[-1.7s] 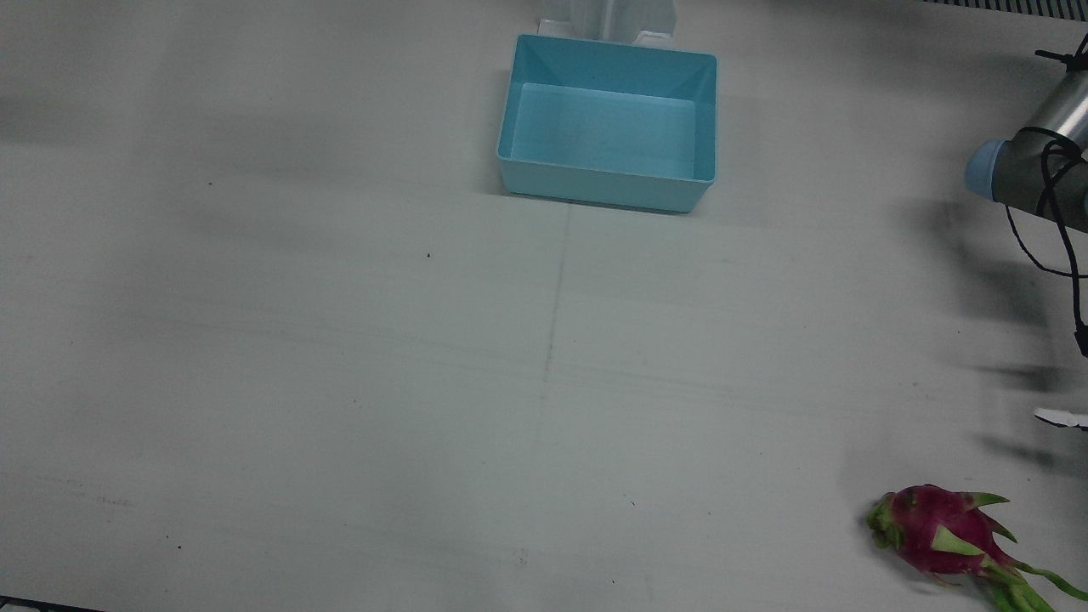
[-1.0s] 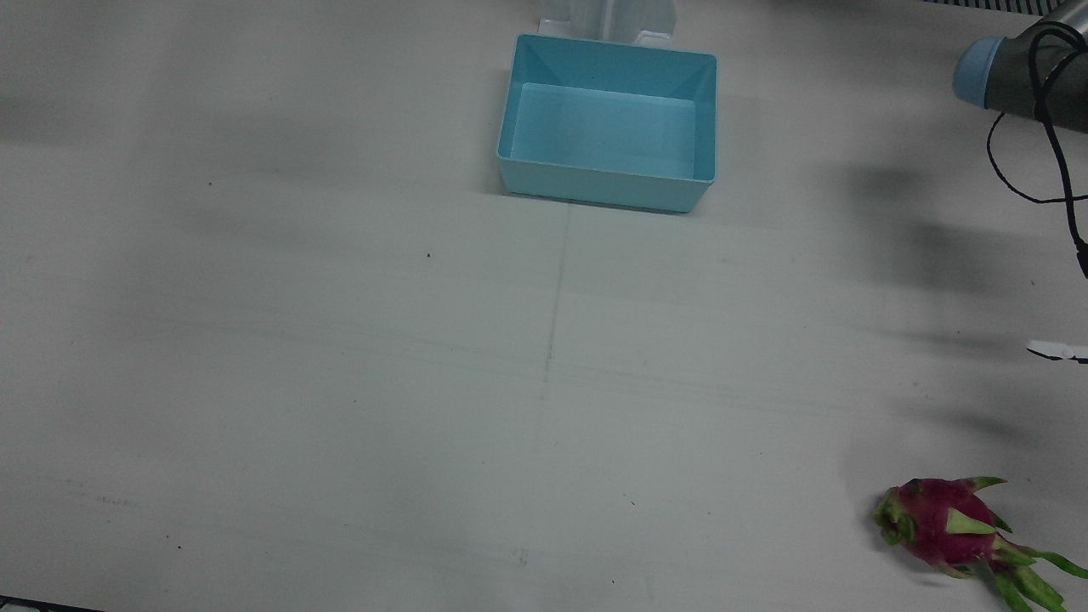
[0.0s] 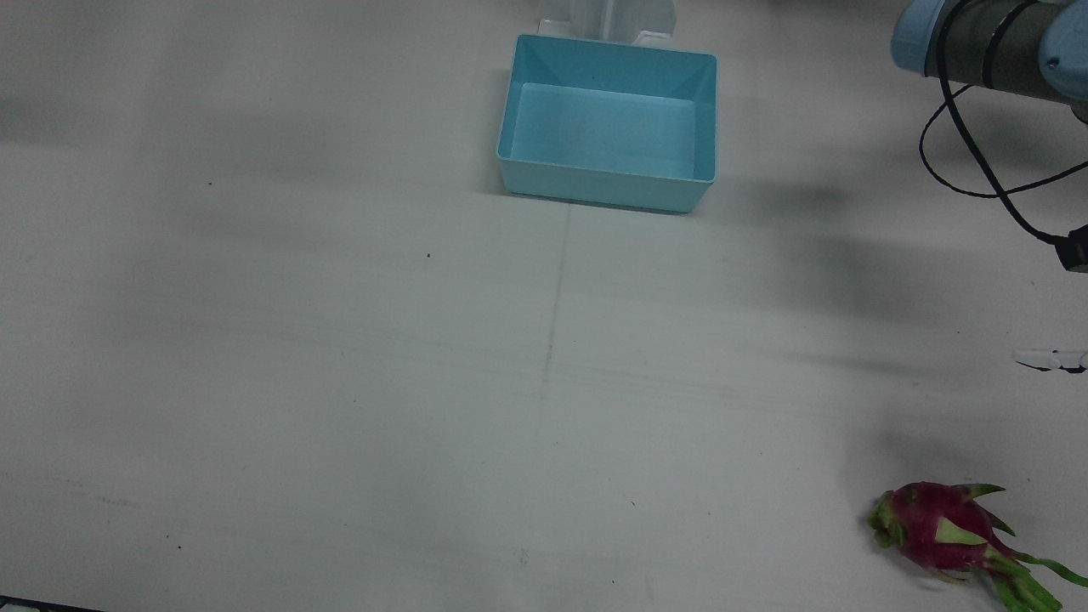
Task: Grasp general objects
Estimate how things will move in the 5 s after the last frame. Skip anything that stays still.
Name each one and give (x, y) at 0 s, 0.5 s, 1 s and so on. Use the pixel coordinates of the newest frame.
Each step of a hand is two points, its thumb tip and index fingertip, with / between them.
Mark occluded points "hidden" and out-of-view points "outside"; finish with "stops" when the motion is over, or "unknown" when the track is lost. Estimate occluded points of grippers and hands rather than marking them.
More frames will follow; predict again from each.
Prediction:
white five-fingered robot hand: (1015, 357)/(1086, 530) (978, 372)/(1086, 553) (943, 388)/(1078, 576) (919, 417)/(1037, 594) (896, 444)/(996, 609) (893, 450)/(967, 570) (891, 455)/(957, 574) (888, 458)/(956, 597) (886, 462)/(960, 610) (886, 466)/(966, 609) (881, 465)/(944, 594)

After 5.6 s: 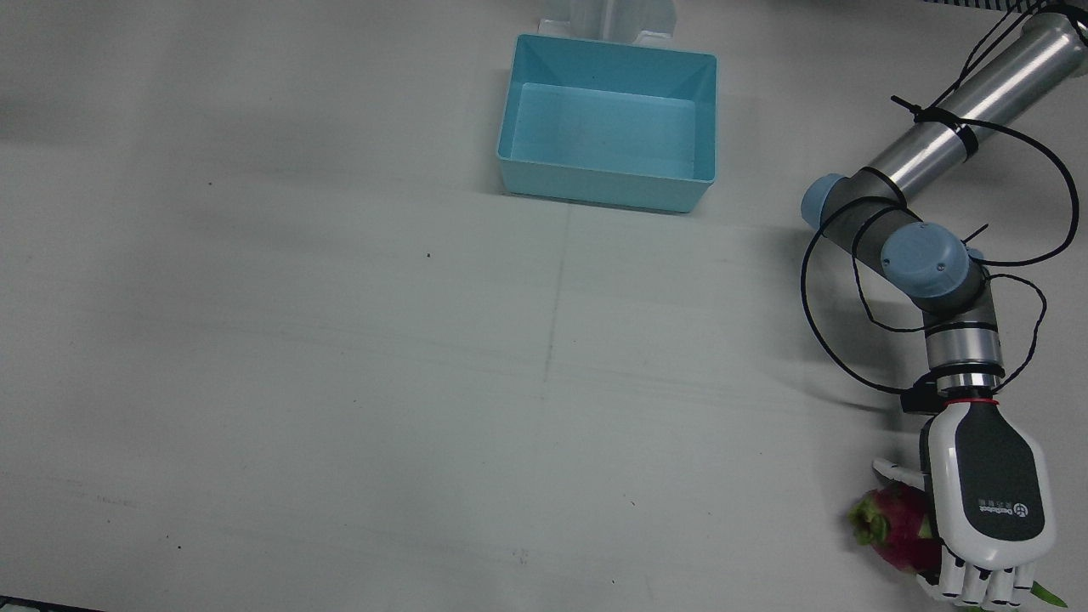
pink dragon fruit: (925, 534) (913, 532) (901, 529) (889, 527) (803, 431) (715, 335) (654, 216) (600, 100) (623, 71) (646, 42) (665, 25)
white five-fingered robot hand: (876, 464)/(920, 578) (868, 451)/(908, 580) (860, 438)/(896, 581) (852, 425)/(884, 583) (804, 343)/(787, 471) (756, 261)/(689, 357) (706, 162)/(619, 229) (661, 67)/(557, 105) (683, 45)/(581, 67) (705, 23)/(605, 29) (720, 13)/(626, 9)

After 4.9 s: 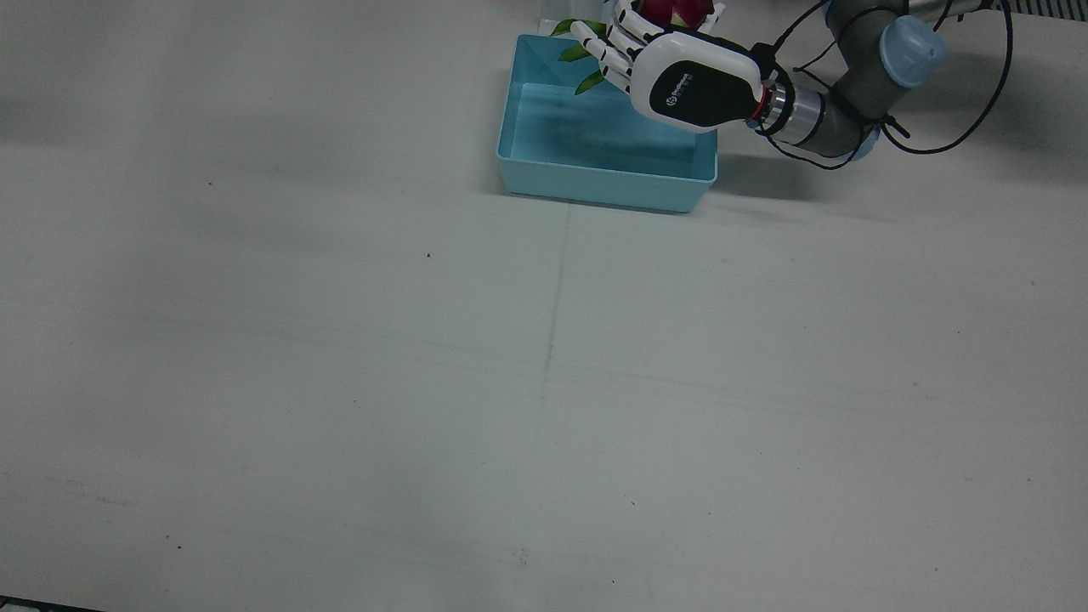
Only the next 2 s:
pink dragon fruit: (663, 20) (670, 38) (678, 56) (677, 81) (672, 111)
white five-fingered robot hand: (721, 7)/(622, 2) (719, 30)/(635, 27) (718, 54)/(647, 52) (721, 54)/(634, 49) (726, 43)/(610, 35)

